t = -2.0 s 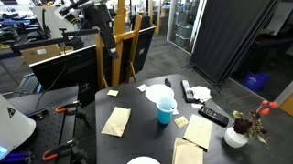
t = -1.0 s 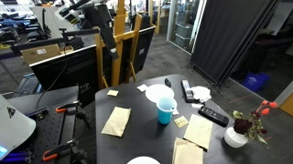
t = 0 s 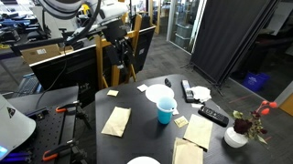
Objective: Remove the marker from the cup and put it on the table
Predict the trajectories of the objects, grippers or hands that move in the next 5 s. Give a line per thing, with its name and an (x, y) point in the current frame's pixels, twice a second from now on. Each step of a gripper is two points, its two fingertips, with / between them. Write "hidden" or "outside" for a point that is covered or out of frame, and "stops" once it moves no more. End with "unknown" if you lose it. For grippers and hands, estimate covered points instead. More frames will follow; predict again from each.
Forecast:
gripper: (127, 73)/(134, 63) (135, 81)/(145, 70) (145, 86)/(156, 74) (148, 89)/(159, 79) (149, 89)/(159, 78) (148, 92)/(158, 81) (151, 94)/(157, 86) (155, 100)/(161, 91) (157, 105)/(162, 96) (160, 106)/(164, 98) (162, 105)/(166, 98)

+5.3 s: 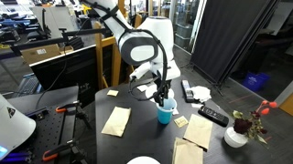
black and white marker: (168, 113) (168, 113) (168, 113) (168, 113) (168, 113) (168, 113) (168, 112) (168, 105) (172, 90) (169, 79) (154, 72)
gripper: (162, 106)/(166, 98) (163, 107)/(167, 100) (165, 108)/(169, 102) (167, 110)/(170, 103) (170, 111)/(172, 105) (171, 109)/(172, 107) (173, 109)/(173, 107) (172, 101)/(173, 99) (175, 87)/(176, 86) (176, 68)/(176, 66) (158, 61)/(158, 60)

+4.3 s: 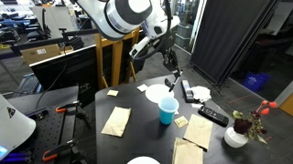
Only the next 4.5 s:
black and white marker: (176, 82) (161, 75) (146, 69) (135, 72) (127, 81) (123, 87) (125, 94) (127, 99) stops
gripper: (179, 76)/(179, 75) (167, 63)/(167, 61) (149, 60)/(149, 59) (138, 68)/(138, 66) (131, 80)/(131, 78) (127, 87)/(128, 85) (129, 93)/(129, 92) (130, 97)/(131, 94) (131, 98)/(133, 89) (136, 89)/(137, 78)

